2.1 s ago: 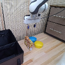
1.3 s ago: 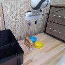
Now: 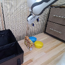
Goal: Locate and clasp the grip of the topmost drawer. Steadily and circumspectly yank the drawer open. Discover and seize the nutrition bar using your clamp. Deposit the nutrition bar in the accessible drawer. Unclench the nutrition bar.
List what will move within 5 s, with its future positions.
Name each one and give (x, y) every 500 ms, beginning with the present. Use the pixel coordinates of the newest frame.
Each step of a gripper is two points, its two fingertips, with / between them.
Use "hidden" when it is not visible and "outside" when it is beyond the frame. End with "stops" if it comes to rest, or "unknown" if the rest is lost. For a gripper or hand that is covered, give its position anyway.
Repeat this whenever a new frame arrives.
gripper: (38, 21)/(34, 25) (38, 20)/(34, 24) (37, 18)/(33, 23) (37, 16)/(34, 22) (42, 15)/(39, 21) (47, 15)/(44, 21) (52, 14)/(49, 20) (57, 13)/(55, 19) (62, 12)/(60, 19) (63, 15)/(62, 19) (63, 16)/(62, 17)

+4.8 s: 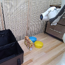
brown fabric drawer with silver handle: (58, 16) (57, 16) (55, 18) (54, 19) (54, 19) stops
gripper: (63, 15)/(62, 18) (61, 17)/(61, 18) (55, 19)/(54, 20) (52, 21)/(51, 22) (51, 20)/(50, 25) (47, 20)/(46, 26) (46, 19)/(44, 25) (47, 19)/(44, 25) (46, 20)/(43, 26) (45, 22)/(41, 27) (41, 24)/(36, 29)

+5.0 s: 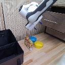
yellow nutrition bar box: (29, 43) (29, 43) (29, 43) (29, 43) (29, 43) (29, 43) (29, 43) (29, 43) (30, 42) (30, 36) (31, 28)
gripper: (41, 24)/(36, 29) (36, 27)/(32, 30) (33, 29)/(27, 32) (30, 32)/(24, 33) (32, 33)/(26, 34) (31, 38)/(26, 39) (31, 40)/(26, 42) (30, 41)/(27, 42) (30, 40)/(28, 41) (30, 33)/(29, 34) (30, 25)/(29, 26)

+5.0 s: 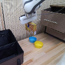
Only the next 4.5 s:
yellow nutrition bar box: (31, 28) (33, 19) (38, 13) (44, 7) (50, 3) (56, 0) (57, 0) (58, 0) (58, 0) hidden
gripper: (30, 25)/(29, 26) (32, 17)/(30, 18) (35, 9)/(33, 9) (41, 4)/(39, 5) (49, 2)/(47, 3) outside outside outside outside unknown

